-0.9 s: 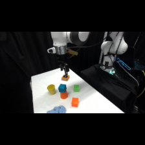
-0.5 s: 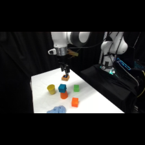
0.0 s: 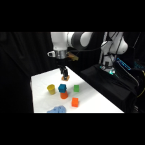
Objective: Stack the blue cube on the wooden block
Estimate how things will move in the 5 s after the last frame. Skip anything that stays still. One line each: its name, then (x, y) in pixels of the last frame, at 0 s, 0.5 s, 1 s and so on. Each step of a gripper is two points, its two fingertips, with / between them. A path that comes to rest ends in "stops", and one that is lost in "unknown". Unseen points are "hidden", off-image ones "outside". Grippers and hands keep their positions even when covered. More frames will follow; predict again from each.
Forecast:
blue cube: (62, 88) (62, 88) (62, 88) (62, 88) (62, 88) (62, 89) (61, 87) (59, 81) (59, 75) (61, 71) (64, 70)
gripper: (62, 74)/(65, 79) (60, 77)/(59, 84) (61, 78)/(59, 85) (63, 80)/(60, 88) (65, 83)/(62, 91) (64, 86)/(62, 91) (63, 86)/(61, 90) (61, 80)/(58, 83) (61, 74)/(58, 77) (63, 71)/(61, 73) (66, 69)/(64, 71)

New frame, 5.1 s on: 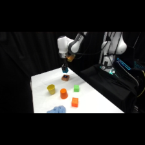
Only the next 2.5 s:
blue cube: (65, 70) (65, 72) (65, 75) stops
gripper: (66, 69)/(65, 71) (67, 71)/(65, 73) (67, 73)/(65, 75) (67, 74)/(65, 76) (66, 72)/(63, 76) (66, 69)/(63, 73)

